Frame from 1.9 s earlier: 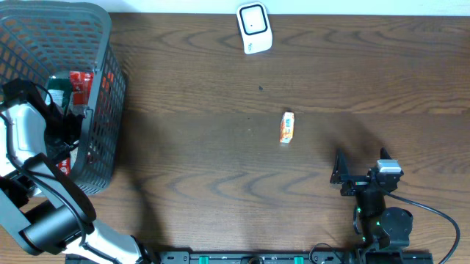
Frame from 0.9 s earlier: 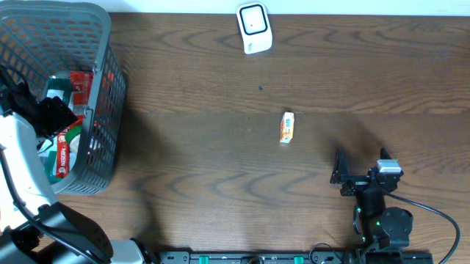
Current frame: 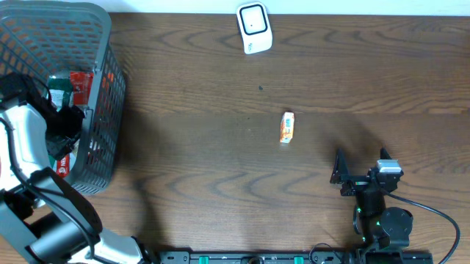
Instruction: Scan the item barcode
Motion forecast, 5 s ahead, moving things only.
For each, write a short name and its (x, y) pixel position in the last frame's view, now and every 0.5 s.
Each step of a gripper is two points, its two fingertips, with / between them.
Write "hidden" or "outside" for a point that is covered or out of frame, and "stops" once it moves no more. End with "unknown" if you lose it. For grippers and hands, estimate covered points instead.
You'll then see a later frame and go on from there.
green-lidded jar: (76, 141) (76, 141) (76, 141) (76, 141) hidden (68, 78) (180, 104) (241, 124) (252, 127) stops
robot's left gripper: (71, 148)/(91, 128) (76, 153)/(93, 136) (77, 154)/(95, 136) (77, 154)/(94, 137) (40, 132)/(59, 112) (38, 89)/(62, 69) (178, 107)/(202, 102) (237, 126)/(258, 126) (246, 127)/(266, 128) (244, 127)/(271, 127) (243, 124)/(271, 124)

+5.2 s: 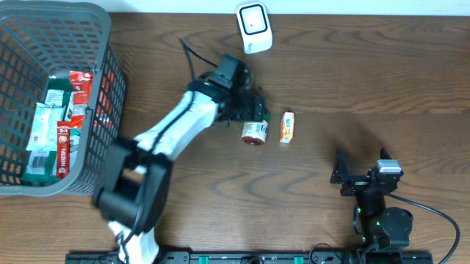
red Nescafe stick sachet: (63, 149) (63, 149) hidden (63, 149) (63, 149) (63, 149) (69, 146) (62, 117) (110, 111) (178, 118) (212, 125)
robot's left gripper: (234, 113)/(264, 114) (145, 86)/(187, 79) (37, 130)/(81, 101) (14, 134)/(44, 101) (45, 150)/(63, 132) (56, 161)/(73, 145) (66, 152)/(67, 151) (38, 112)/(39, 111) (119, 114)/(121, 113) (180, 120)/(182, 120) (212, 128)/(214, 127)

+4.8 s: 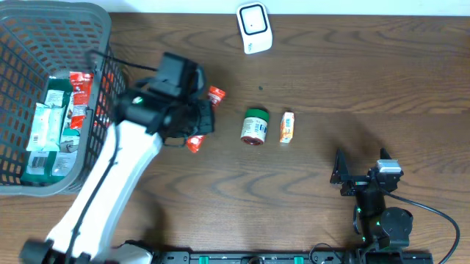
red Nescafe stick sachet: (205, 120) (223, 132) (228, 139) stops
robot's left gripper: (205, 123)/(207, 123) (220, 134)/(222, 134) (214, 140)/(230, 138) (203, 131)/(228, 127) (149, 99)/(179, 90) (81, 113)/(114, 97) (43, 122)/(78, 96) (1, 120)/(35, 88) outside/(10, 87) outside/(11, 87) (6, 126)/(33, 97)

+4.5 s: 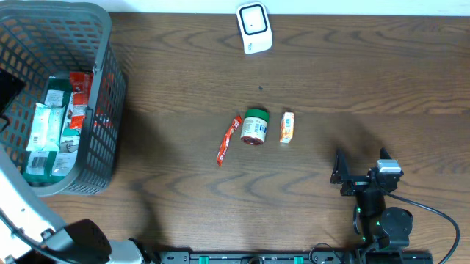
light teal packet: (46, 127) (46, 127) (46, 127) (46, 127) (46, 126) (33, 113) (45, 92) (105, 97) (160, 110) (182, 115) (203, 121)
robot's left gripper: outside/(11, 87) (6, 126)/(33, 97) (32, 124)/(62, 105) (36, 125)/(67, 110) (46, 126)/(59, 121) (34, 109)/(36, 108) (25, 75)/(27, 74) (115, 94)/(118, 93) (181, 106)/(183, 106) (206, 112)/(208, 112) (209, 116)/(211, 116)

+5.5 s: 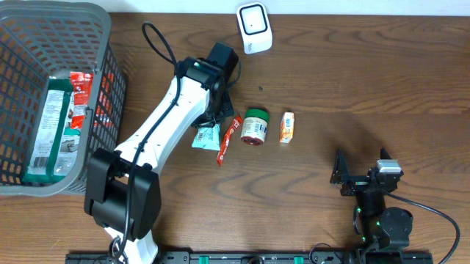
red Nescafe stick sachet: (228, 140) (228, 140) (229, 140) (233, 142) (238, 144) stops
robot's left gripper: (211, 121)/(213, 120) (212, 126)/(213, 125) (213, 126)/(214, 125) (214, 125)/(215, 124) (208, 128)/(225, 123) (203, 124)/(229, 118) (174, 114)/(203, 109) (119, 103)/(151, 94) outside/(34, 65) (29, 104)/(63, 83) (60, 107)/(89, 92)

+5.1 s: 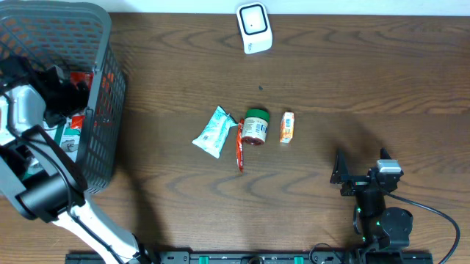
light teal packet: (215, 132) (215, 132) (215, 132) (215, 132) (215, 132) (215, 132) (215, 132) (222, 133) (229, 135) stops
red snack bag: (88, 100) (86, 99) (59, 71) (41, 61) (126, 90) (173, 114) (178, 122) (187, 134) (191, 144) (193, 147) (193, 148)
robot's left gripper: (67, 113)/(95, 97) (79, 108)/(90, 101) (56, 77)/(57, 76) (33, 68)/(34, 67) (121, 97)/(122, 96) (171, 118)/(172, 117) (175, 118)/(176, 117) (185, 135)/(186, 135) (186, 146)/(195, 145) (180, 143)/(200, 138) (161, 119)/(192, 115)

